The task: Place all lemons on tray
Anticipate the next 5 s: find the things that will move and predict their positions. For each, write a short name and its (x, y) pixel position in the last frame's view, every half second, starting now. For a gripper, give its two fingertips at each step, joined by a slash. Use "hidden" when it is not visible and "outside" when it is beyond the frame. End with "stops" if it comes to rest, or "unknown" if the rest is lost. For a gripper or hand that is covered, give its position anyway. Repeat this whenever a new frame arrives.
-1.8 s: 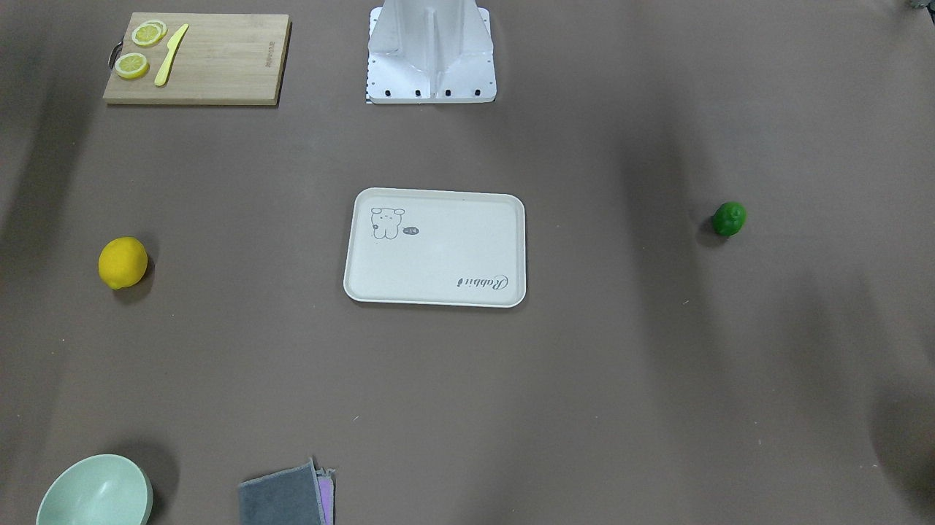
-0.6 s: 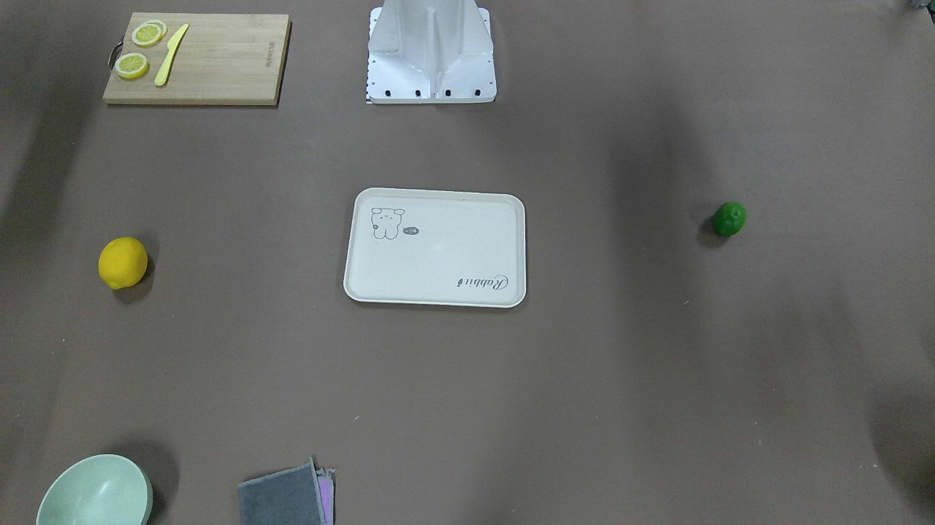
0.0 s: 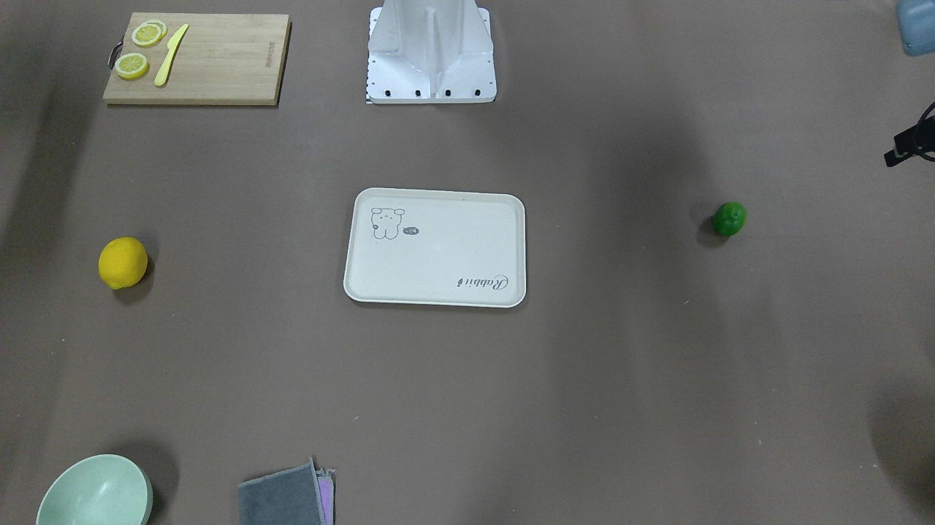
green lime: (729, 219) (729, 219) (729, 219) (729, 219) (729, 219) (729, 219) (726, 216) (719, 211) (712, 206) (653, 208) (594, 215)
robot's left gripper: outside/(890, 161) (865, 175)/(812, 180) (797, 184)/(749, 192) (776, 192)/(729, 199) (762, 201)/(719, 208) (750, 207)/(709, 214) (746, 212)/(711, 217) (740, 212)/(712, 216) (726, 200)/(698, 203) (669, 199)/(636, 205) (579, 186)/(545, 195)
robot's right gripper: outside outside outside outside (9, 207)/outside (98, 241)/(39, 249) (123, 259)/(66, 268) (133, 263)/(77, 272) (142, 267)/(87, 276) (144, 265)/(90, 273) (149, 256)/(101, 264)

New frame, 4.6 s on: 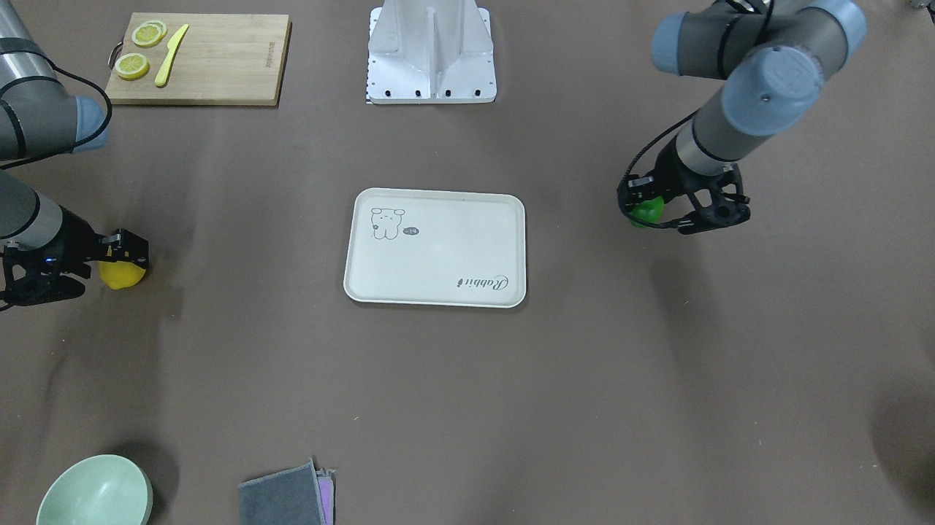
yellow lemon: (123, 262) (122, 269) (122, 276) (145, 280) (249, 271) (331, 262) (363, 252) (394, 243) stops
green lime: (646, 209) (586, 216) (526, 223) (481, 229) stops
robot's left gripper: (659, 198)/(625, 204) (568, 186)/(535, 195) (512, 198)/(481, 211) (496, 216)/(468, 230) (518, 210)/(474, 230) (606, 200)/(558, 213) (706, 197)/(655, 203) (807, 189)/(757, 188) (896, 178)/(846, 172) outside/(899, 156) outside
robot's right gripper: (145, 264)/(91, 272) (148, 256)/(103, 263) (136, 262)/(98, 266) (155, 276)/(116, 281) (262, 274)/(224, 282) (365, 249)/(329, 258) (402, 227)/(368, 236) (418, 226)/(377, 237) (361, 260)/(309, 269) (98, 298)/(26, 304) outside

